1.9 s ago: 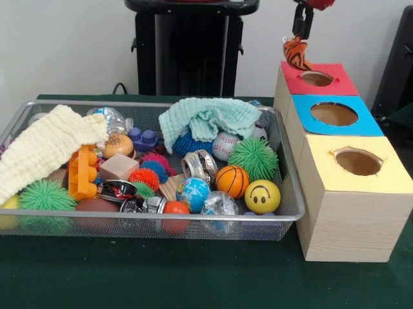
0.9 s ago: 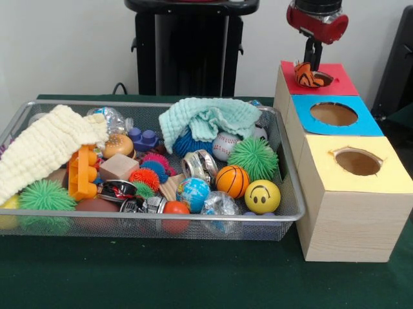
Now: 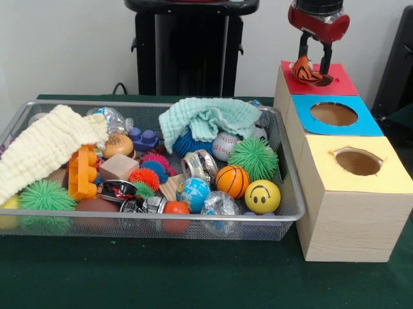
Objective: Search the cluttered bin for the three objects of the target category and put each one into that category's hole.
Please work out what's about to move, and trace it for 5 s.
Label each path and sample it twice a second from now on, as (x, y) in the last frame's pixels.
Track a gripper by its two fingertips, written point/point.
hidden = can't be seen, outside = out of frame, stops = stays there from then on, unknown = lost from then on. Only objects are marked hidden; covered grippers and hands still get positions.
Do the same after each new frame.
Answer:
orange striped plush tiger: (307, 71) (304, 71) (297, 71) (293, 71) stops
gripper: (316, 70)/(302, 63) (316, 70)/(301, 61) (307, 68)/(291, 59) (293, 67)/(278, 57) (299, 65)/(283, 56) (301, 64)/(285, 54) (280, 70)/(266, 59) (270, 70)/(256, 59) (247, 63)/(234, 51) (236, 62)/(224, 50) (254, 64)/(242, 53)

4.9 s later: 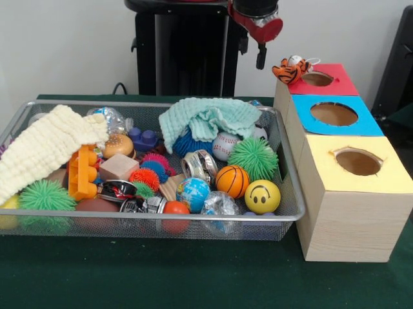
gripper: (257, 64)/(244, 53) (259, 63)/(247, 52) (259, 63)/(247, 52) (262, 60)/(250, 49) (272, 53)/(259, 43) (270, 50)/(258, 40) (269, 53)/(259, 42) (277, 65)/(267, 54) (283, 67)/(272, 57) (296, 58)/(284, 48) (291, 51)/(280, 40)

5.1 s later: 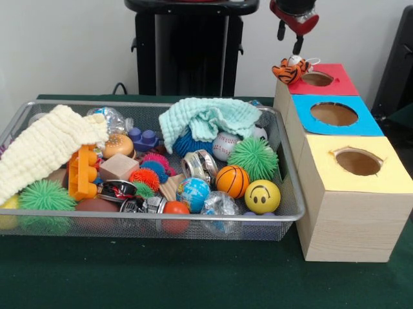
orange striped plush tiger: (292, 70) (292, 70) (292, 70) (292, 70) (292, 70) (292, 70) (292, 70) (292, 70) (292, 70) (297, 72) (310, 80)
gripper: (294, 52)/(282, 42) (283, 50)/(271, 40) (283, 50)/(271, 39) (279, 53)/(267, 42) (279, 66)/(268, 56) (285, 69)/(273, 58) (284, 68)/(272, 57) (282, 63)/(270, 53) (281, 60)/(269, 49) (285, 62)/(272, 51) (292, 70)/(277, 60)

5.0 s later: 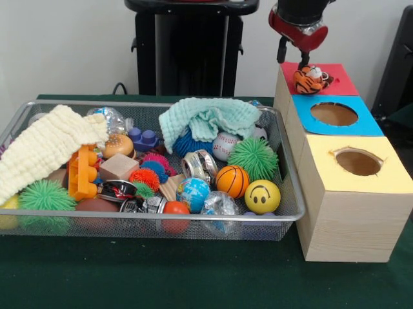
gripper: (294, 73)/(279, 62) (296, 79)/(282, 68) (296, 80)/(282, 68) (293, 75)/(280, 64) (286, 56)/(273, 44) (281, 56)/(268, 44) (265, 70)/(265, 70) (261, 78)/(261, 78) (260, 83)/(260, 83) (269, 83)/(269, 83) (282, 83)/(282, 83)

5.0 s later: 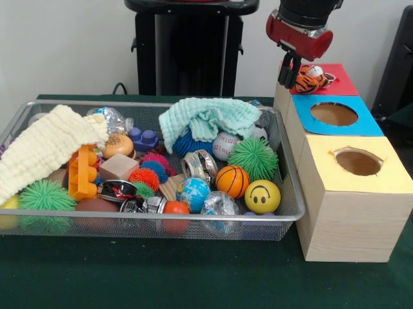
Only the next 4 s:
orange striped plush tiger: (309, 79) (309, 79) (309, 79) (310, 79) (314, 76) (317, 74) (320, 74) stops
gripper: (282, 83)/(282, 83) (291, 92)/(291, 92) (291, 94)/(291, 94) (291, 91)/(291, 91) (292, 87)/(292, 87) (294, 84)/(294, 84) (297, 82)/(297, 82) stops

